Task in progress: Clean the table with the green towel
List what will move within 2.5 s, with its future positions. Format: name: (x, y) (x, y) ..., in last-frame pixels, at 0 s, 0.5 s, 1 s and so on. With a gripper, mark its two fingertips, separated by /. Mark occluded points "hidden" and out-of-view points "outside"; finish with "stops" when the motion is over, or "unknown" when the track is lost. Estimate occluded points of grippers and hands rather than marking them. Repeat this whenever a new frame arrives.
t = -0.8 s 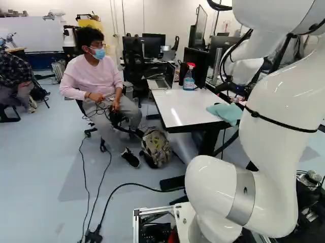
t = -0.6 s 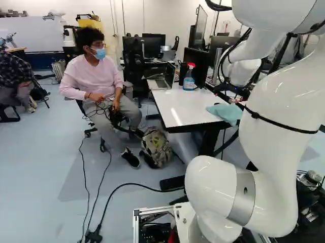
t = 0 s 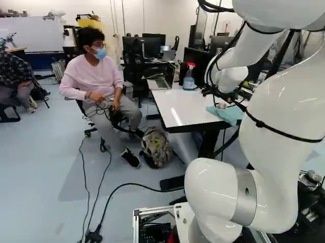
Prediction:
robot's right gripper: (205, 96)/(226, 100) (192, 99)/(213, 102) (180, 103)/(201, 104) (172, 107)/(194, 107) (169, 110)/(190, 109) (167, 111)/(189, 110)

